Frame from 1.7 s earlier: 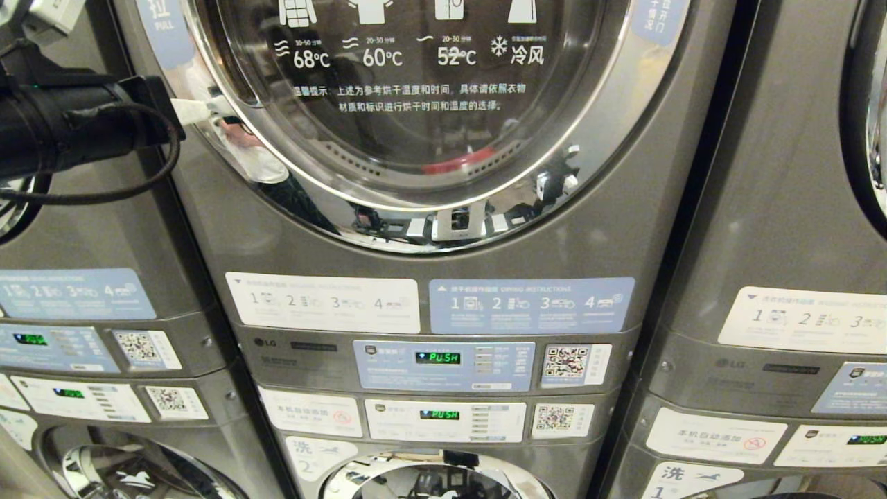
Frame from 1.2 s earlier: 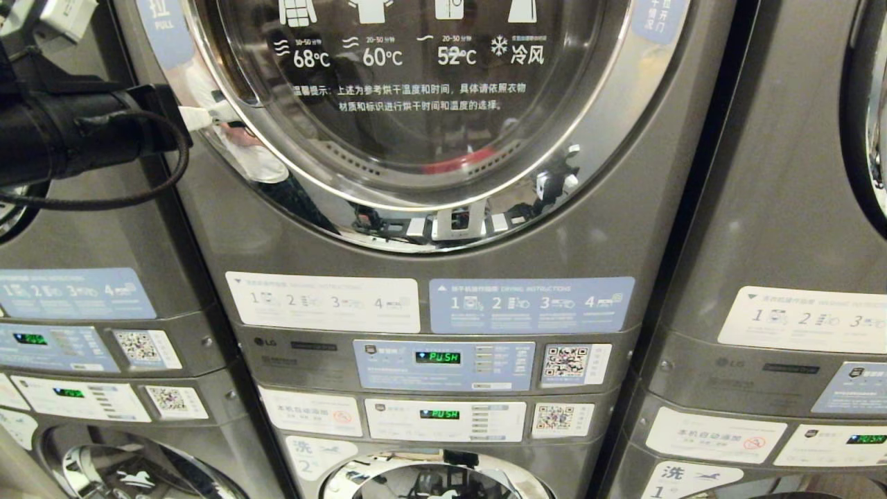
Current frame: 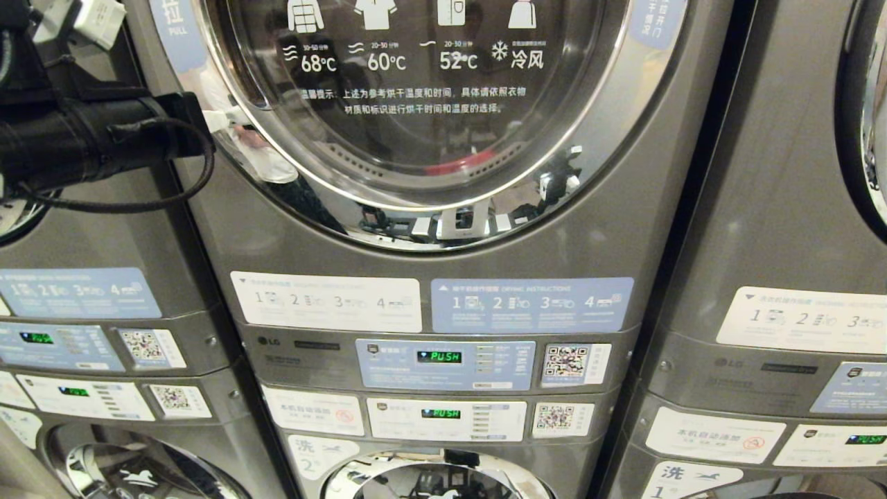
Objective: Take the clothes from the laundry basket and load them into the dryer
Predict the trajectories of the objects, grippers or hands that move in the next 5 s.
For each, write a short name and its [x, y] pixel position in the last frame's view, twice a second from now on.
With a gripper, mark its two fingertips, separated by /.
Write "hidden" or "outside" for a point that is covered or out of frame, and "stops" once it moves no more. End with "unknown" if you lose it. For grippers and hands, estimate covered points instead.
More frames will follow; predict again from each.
red garment: [462, 166] [456, 160] [456, 161] [456, 162] [456, 162] [456, 162] [463, 162] [475, 162] [519, 163] [539, 164] [541, 164]
left gripper: [227, 116]/[224, 123] [158, 96]/[156, 104] outside outside outside outside outside outside outside outside outside

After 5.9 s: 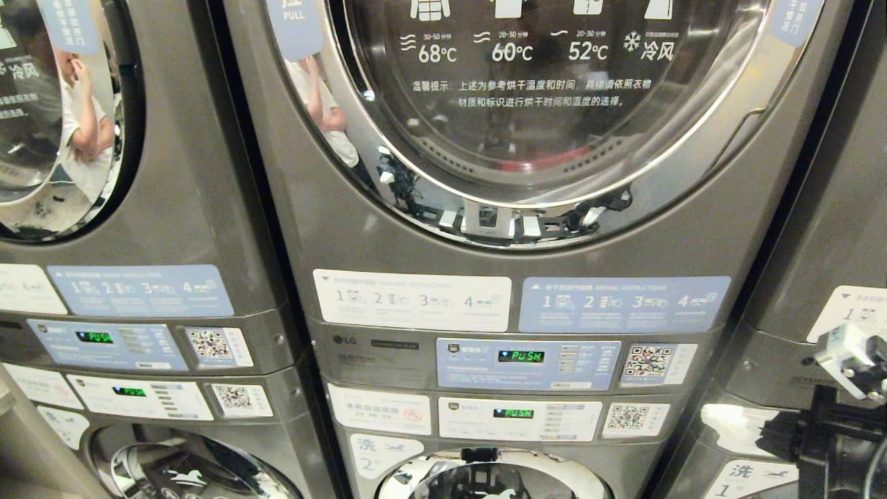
right gripper: [701, 416]/[704, 409] [636, 389]/[639, 382] [610, 401]/[613, 395] [599, 390]/[602, 384] [589, 389]/[591, 383] [575, 374]/[578, 369] [564, 361]/[566, 356] [565, 365]/[568, 360] [575, 389]/[578, 384] [581, 405]/[583, 400] [579, 409]/[581, 403]

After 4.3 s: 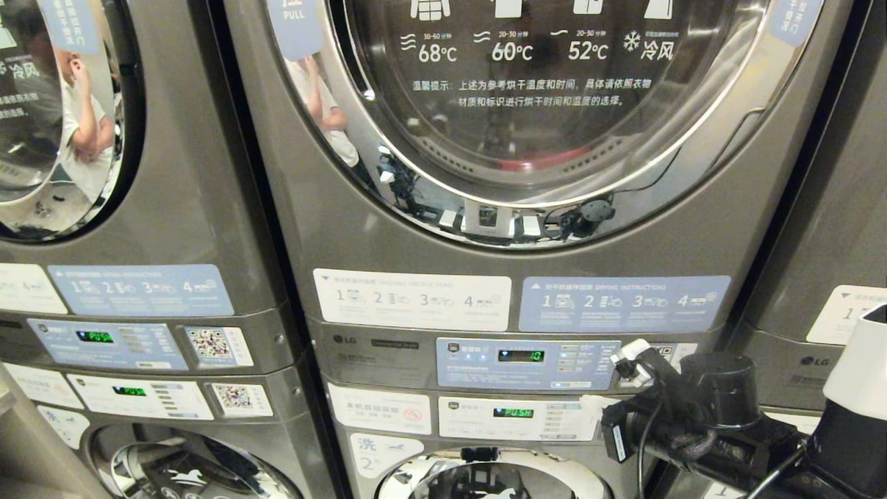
right gripper: [581, 402]/[583, 396] [580, 409]/[583, 403] [577, 409]/[579, 403] [564, 398]/[566, 393] [560, 394]/[563, 388] [560, 390]/[563, 384] [564, 391]/[567, 385] [564, 390]/[566, 385] [562, 389]/[564, 383] [566, 402]/[570, 396] [602, 436]/[606, 430]

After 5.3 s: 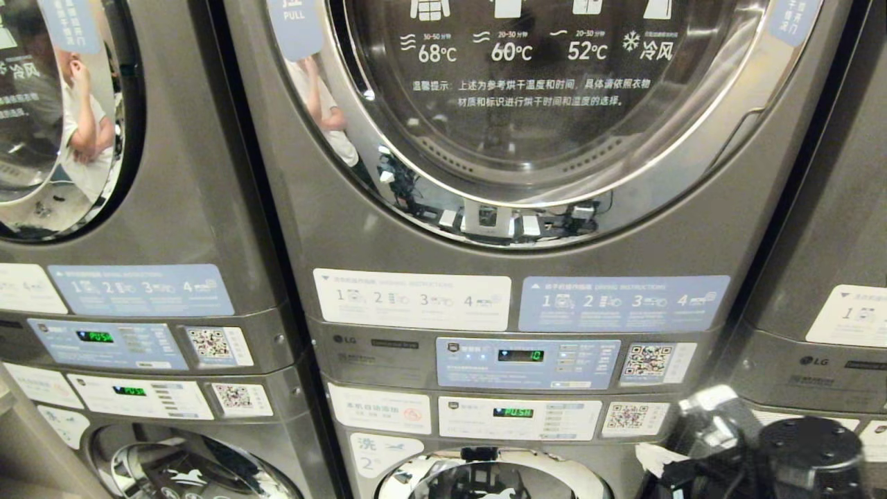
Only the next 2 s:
red garment: hidden hidden hidden [488, 154] [402, 36]
right gripper: [635, 450]/[639, 444] [790, 424]/[795, 419] outside outside outside

